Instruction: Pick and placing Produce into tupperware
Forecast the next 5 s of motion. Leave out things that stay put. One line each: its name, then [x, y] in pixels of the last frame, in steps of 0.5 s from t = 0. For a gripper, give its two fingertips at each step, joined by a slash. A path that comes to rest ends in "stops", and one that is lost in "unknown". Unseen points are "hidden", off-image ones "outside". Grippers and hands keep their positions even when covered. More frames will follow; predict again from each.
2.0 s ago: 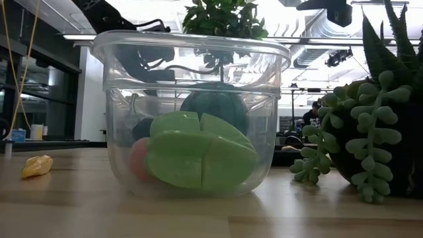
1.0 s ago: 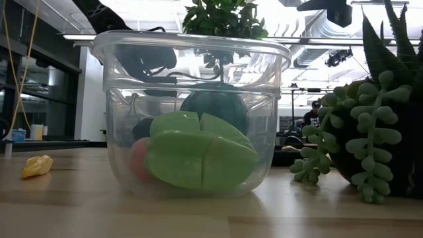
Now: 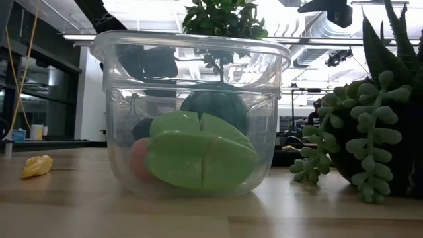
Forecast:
dark red toy fruit: hidden hidden hidden hidden hidden [186, 18] [180, 7] [174, 3] [183, 28] hidden hidden
robot's left gripper: [158, 143]/[156, 142] [158, 143]/[157, 142] [159, 130]/[159, 129] [165, 100]/[164, 97] [172, 52]/[169, 46] [186, 9]/[185, 2] [180, 1]/outside outside [186, 15]/[188, 8] [184, 62]/[187, 58] [183, 69]/[186, 65]

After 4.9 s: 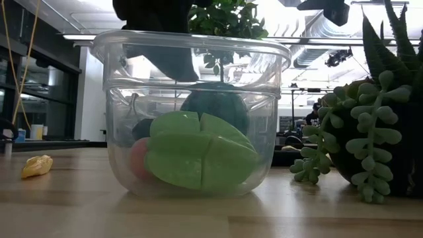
robot's left gripper: [183, 69]/[186, 65] [182, 68]/[187, 59] [163, 0]/outside outside outside outside outside [47, 52]/[46, 51] [65, 96]/[37, 90] [60, 120]/[31, 117] [67, 114]/[26, 107]
robot's right gripper: outside/[297, 8] outside/[297, 8] outside/[298, 9] outside outside [262, 4]/[262, 5] [252, 24]/[253, 24] [251, 21]/[251, 22] stops

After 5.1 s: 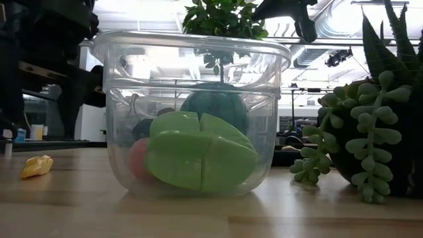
yellow toy corn: [37, 167] [37, 167] [37, 167] [37, 167] [37, 167] [34, 167] [32, 146] [32, 112] [59, 45] [120, 15] [169, 23]
robot's left gripper: [69, 113]/[21, 105] [63, 122]/[22, 119] [56, 148]/[15, 148] [57, 150]/[16, 149] [57, 150]/[22, 149] [35, 149]/[30, 148] [12, 149]/[7, 148] [24, 104]/[21, 103] [45, 40]/[42, 39] [89, 11]/[87, 10] [151, 14]/[150, 12]
robot's right gripper: [251, 19]/[251, 19] [251, 19]/[251, 19] [251, 18]/[251, 19] [252, 20]/[252, 21] [252, 20]/[252, 21] [252, 20]/[252, 21] [252, 20]/[252, 21] [252, 20]/[252, 20] [251, 17]/[252, 18] [252, 12]/[252, 13] [254, 8]/[254, 9]

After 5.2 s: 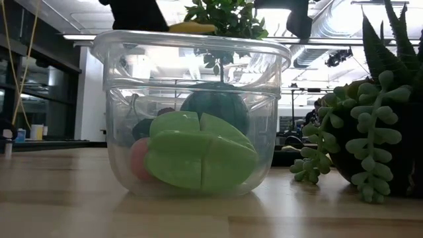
yellow toy corn: [187, 29] [188, 62] [187, 81] hidden hidden hidden hidden hidden hidden hidden hidden
robot's left gripper: [162, 20]/[161, 19] [170, 47]/[170, 46] [165, 69]/[165, 67] [171, 67]/[171, 59] [173, 52]/[173, 45] [163, 49]/[164, 47] [172, 48]/[172, 48] [155, 48]/[155, 48] [145, 92]/[145, 92] [154, 112]/[154, 112] [171, 108]/[171, 108]
robot's right gripper: [254, 7]/[254, 8] [254, 5]/[254, 5] [255, 5]/[255, 6] [255, 5]/[255, 6] [255, 5]/[255, 6] [255, 7]/[255, 8] [256, 11]/[256, 12] [254, 21]/[254, 22] [254, 24]/[254, 24] [252, 30]/[252, 30] [252, 30]/[252, 31]

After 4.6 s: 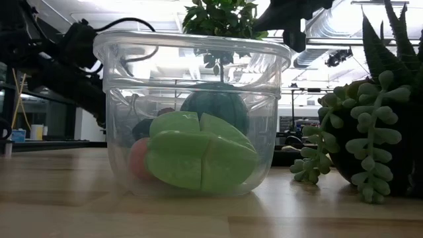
robot's left gripper: [152, 119]/[152, 119] [176, 107]/[176, 107] [194, 118]/[196, 119] [194, 123]/[199, 121] [196, 130]/[200, 128] [195, 133]/[200, 132] [198, 132]/[203, 131] [206, 135]/[211, 134] [209, 138]/[214, 138] [209, 140]/[214, 140] [213, 140]/[218, 140]

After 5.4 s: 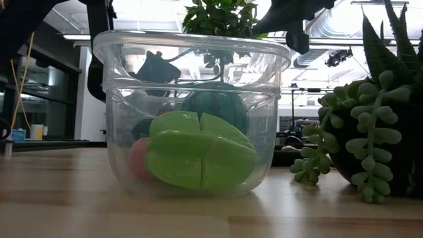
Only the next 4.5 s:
robot's left gripper: [212, 140]/[218, 140] [214, 141]/[217, 141] [214, 141]/[217, 141] [214, 141]/[217, 141] [214, 141]/[218, 141] [214, 141]/[218, 140] [220, 134]/[223, 132] [220, 114]/[222, 112] [217, 94]/[219, 91] [204, 76]/[204, 71]

